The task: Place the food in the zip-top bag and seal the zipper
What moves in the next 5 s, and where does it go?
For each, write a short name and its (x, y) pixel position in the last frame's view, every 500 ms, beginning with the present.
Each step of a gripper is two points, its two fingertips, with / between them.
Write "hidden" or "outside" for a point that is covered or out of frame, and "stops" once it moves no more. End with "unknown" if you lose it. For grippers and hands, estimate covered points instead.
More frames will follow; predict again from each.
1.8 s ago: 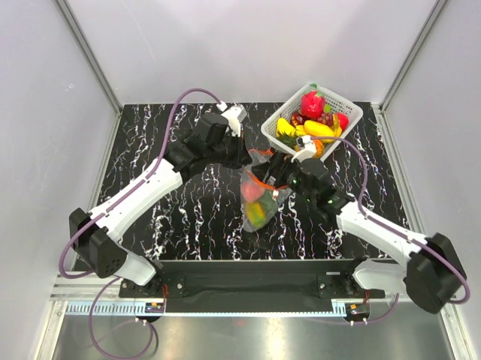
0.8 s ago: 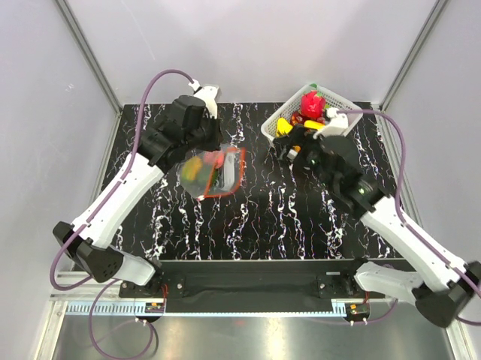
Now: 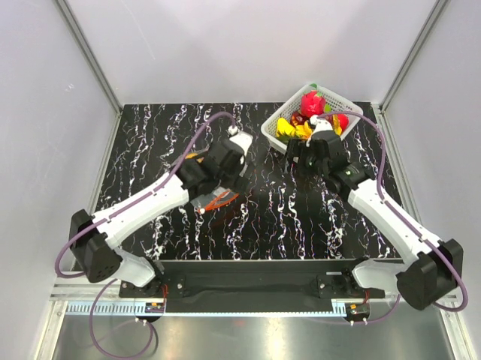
clear zip-top bag with orange zipper: (212, 178) (211, 177) (211, 177) (211, 177) (221, 178) (224, 178) (228, 180) (230, 181) (232, 182) (244, 183) (257, 183)
orange-green mango: (191, 163) (189, 164) (189, 165) (189, 165) (198, 166) (201, 167) (206, 168) (208, 169) hidden hidden (237, 182)
pink peach: hidden (211, 157) (211, 157) (211, 157) (221, 160) (225, 160) (229, 162) (230, 163) hidden hidden hidden
yellow pear: (285, 128) (285, 128) (285, 128) (285, 128) (285, 128) (285, 128) (286, 126) (289, 125) (297, 119) (297, 150) (292, 181)
robot's left gripper: (218, 169)/(242, 181) (215, 176)/(236, 190) (218, 180)/(235, 194) (219, 184)/(219, 184) (224, 178)/(224, 178) (229, 180)/(229, 180) (231, 179)/(231, 179) (233, 180)/(233, 180) (233, 184)/(233, 184) (247, 177)/(247, 177) (264, 178)/(264, 178)
robot's right gripper: (281, 163)/(303, 164) (297, 163)/(320, 165) (299, 164)/(322, 165) (300, 164)/(323, 165) (296, 148)/(316, 150) (290, 124)/(309, 125) (277, 124)/(295, 121) (280, 124)/(293, 123) (290, 100)/(306, 97) (287, 144)/(303, 142) (288, 172)/(301, 172)

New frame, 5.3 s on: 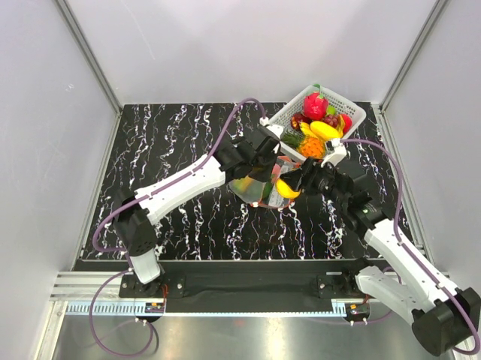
clear zip-top bag with orange zipper: (262, 182) (267, 181) (266, 178) (265, 177) (263, 177) (261, 177) (262, 178) (265, 172) (250, 168) (226, 168) (222, 184)
orange-green mango: (243, 182) (251, 182) (248, 181) (246, 180) (245, 180) (246, 179) (250, 178) (256, 187) (241, 185) (212, 175) (203, 186)
pink peach: (274, 172) (276, 172) (271, 171) (270, 172) (268, 173) (268, 174) (270, 176) (273, 170) (256, 163) (228, 159) (230, 175)
dark green avocado: (262, 191) (266, 192) (264, 188) hidden hidden hidden hidden hidden hidden (229, 177) (224, 192)
yellow pear: (288, 187) (281, 188) (268, 193) (265, 191) (261, 191) (257, 192) (257, 192) (264, 186) (247, 183) (214, 184) (211, 196)
robot's left gripper: (270, 175)/(270, 175) (274, 174)/(274, 174) (269, 169)/(269, 169) (267, 166)/(267, 166) (263, 164)/(263, 164) (260, 166)/(260, 166) (260, 166)/(260, 166) (255, 165)/(255, 165) (235, 159)/(235, 159) (208, 160)/(208, 160) (218, 172)/(218, 172)
robot's right gripper: (282, 176)/(295, 176) (276, 176)/(288, 178) (276, 174)/(294, 177) (286, 176)/(297, 179) (285, 181)/(294, 183) (287, 178)/(302, 182) (282, 183)/(294, 187) (286, 182)/(286, 182) (288, 169)/(288, 169) (248, 170)/(251, 170) (285, 154)/(307, 157)

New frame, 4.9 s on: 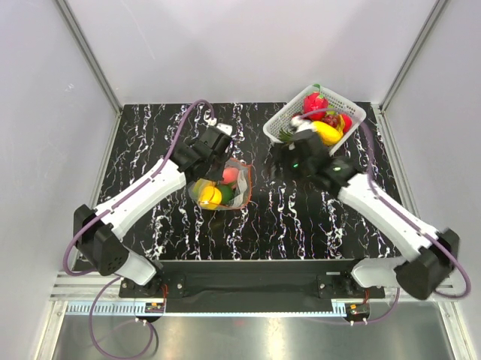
long yellow mango: (325, 131) (325, 131) (326, 133) (325, 133) (330, 116) (309, 127) (269, 165) (251, 177) (242, 175) (237, 179) (237, 182)
robot's left gripper: (216, 174)/(216, 174) (223, 170)/(223, 170) (230, 173)/(230, 173) (231, 175)/(231, 175) (230, 175)/(230, 175) (229, 175)/(229, 175) (228, 173)/(228, 173) stops
robot's right gripper: (268, 171)/(290, 171) (311, 129)/(335, 133) (321, 128)/(344, 125) (316, 134)/(333, 130) (322, 119)/(339, 117) (300, 130)/(315, 128) (262, 170)/(273, 169) (245, 179)/(257, 183) (235, 168)/(248, 174) (232, 165)/(250, 172) (252, 164)/(264, 166)

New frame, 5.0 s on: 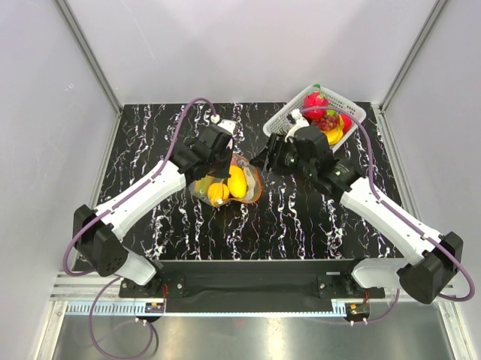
clear zip-top bag with orange zipper: (227, 181) (227, 181) (232, 182) (255, 188) (257, 188) (257, 187) (257, 187) (258, 186) (259, 185) (264, 195) (265, 195)
orange-green mango: (204, 184) (206, 184) (212, 185) (237, 191) (239, 188) (241, 189) stops
pink peach: (231, 167) (233, 166) (240, 168) (263, 173) (263, 174) (264, 174) (265, 173) (266, 173) (270, 174) (272, 187) (271, 187)
dark green avocado: (225, 184) (225, 184) (225, 184) hidden (253, 189) (254, 188) (255, 187) (256, 187) (258, 188) (260, 198) (260, 199)
yellow pear: (218, 193) (218, 193) (223, 196) (246, 205) stops
long yellow mango: (237, 182) (238, 184) (243, 185) (263, 187) (266, 186) (267, 185) (268, 184) (268, 184) (269, 184) (274, 202) (275, 203)
robot's left gripper: (227, 170)/(227, 170) (226, 170)/(226, 170) (231, 173)/(231, 173) (236, 181)/(257, 192) (211, 194)/(231, 207) (216, 198)/(234, 212) (219, 198)/(236, 216) (227, 198)/(238, 211) (238, 204)/(239, 204) (241, 202)/(242, 203) (244, 202)/(245, 203)
robot's right gripper: (251, 162)/(263, 164) (256, 192)/(268, 193) (260, 193)/(260, 193) (273, 183)/(273, 183) (276, 184)/(276, 184) (276, 182)/(276, 182) (277, 180)/(277, 180) (277, 180)/(277, 180) (276, 180)/(278, 180) (281, 183)/(297, 180) (262, 192)/(276, 172)

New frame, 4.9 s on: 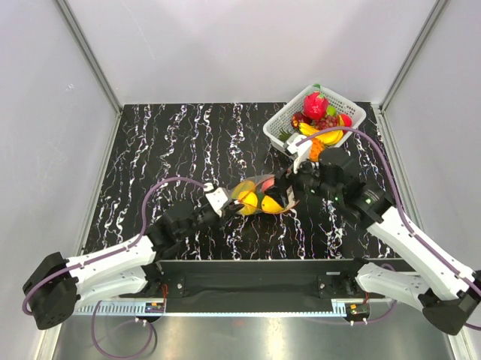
clear zip-top bag with orange zipper: (264, 195) (267, 196) (268, 198) (267, 199) (267, 200) (267, 203) (269, 205) (270, 207) stops
orange-green mango: (243, 190) (244, 191) (245, 193) (244, 194) (244, 196) (245, 198) (247, 200) stops
dark green avocado: (260, 199) hidden hidden (263, 209) (262, 210) (262, 213) (263, 215) (264, 216) stops
yellow pear: (247, 202) (248, 204) (248, 205) (247, 208) (247, 208) (247, 209) (248, 211) (249, 213) stops
long yellow mango: (274, 202) (276, 204) (277, 205) (279, 205) (280, 207) (280, 211) (281, 214) (282, 216) stops
robot's left gripper: (243, 203)/(244, 204) (247, 204)/(247, 205) (247, 205)/(247, 206) (248, 205)/(248, 206) (244, 201)/(246, 204) (242, 197)/(246, 204) (247, 201)/(248, 202) (249, 200)/(253, 209) (251, 204)/(252, 205) (251, 208)/(251, 208) (251, 210)/(251, 210)
robot's right gripper: (265, 191)/(281, 173) (255, 195)/(263, 168) (247, 212)/(249, 185) (247, 209)/(251, 189) (250, 198)/(250, 198) (251, 198)/(251, 198) (253, 200)/(253, 200) (255, 202)/(255, 202) (255, 203)/(255, 203) (250, 210)/(252, 199) (244, 212)/(245, 198)

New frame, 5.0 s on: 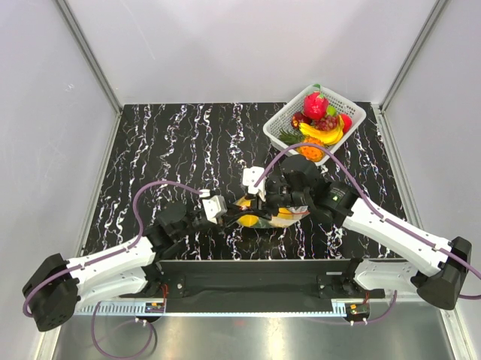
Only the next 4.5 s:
clear zip-top bag with orange zipper: (270, 209) (269, 209) (266, 209) (257, 206) (239, 199) (236, 198) (243, 193) (253, 184) (252, 204) (251, 229)
orange-green mango: (246, 203) (246, 203) (244, 202) (237, 198) (227, 194) (224, 193) (228, 191) hidden (236, 191) (235, 208)
pink peach: hidden hidden hidden hidden hidden hidden hidden hidden (265, 194) (266, 206)
dark green avocado: (263, 219) (262, 219) (259, 218) (246, 214) (235, 210) (232, 209) (236, 206) (247, 197) (249, 204) (252, 220)
yellow pear: (247, 215) (247, 216) (244, 214) (234, 203) (220, 198) (215, 197) (221, 193) (231, 186) (229, 207) (230, 230)
long yellow mango: (283, 218) (281, 217) (278, 217) (264, 215) (253, 210) (250, 209) (255, 205) (263, 194) (263, 209) (265, 235)
robot's left gripper: (251, 210)/(251, 210) (250, 209)/(250, 209) (247, 206)/(247, 206) (233, 191)/(233, 191) (212, 182)/(212, 182) (203, 181)/(203, 181) (212, 175)/(212, 175) (219, 158)/(224, 160) (197, 147)/(222, 154) (177, 175)/(201, 176)
robot's right gripper: (244, 211)/(245, 198) (242, 209)/(242, 203) (243, 204)/(243, 204) (249, 199)/(249, 199) (259, 197)/(259, 197) (272, 199)/(272, 199) (279, 197)/(279, 197) (292, 169)/(292, 169) (279, 155)/(303, 145) (322, 168)/(345, 172)

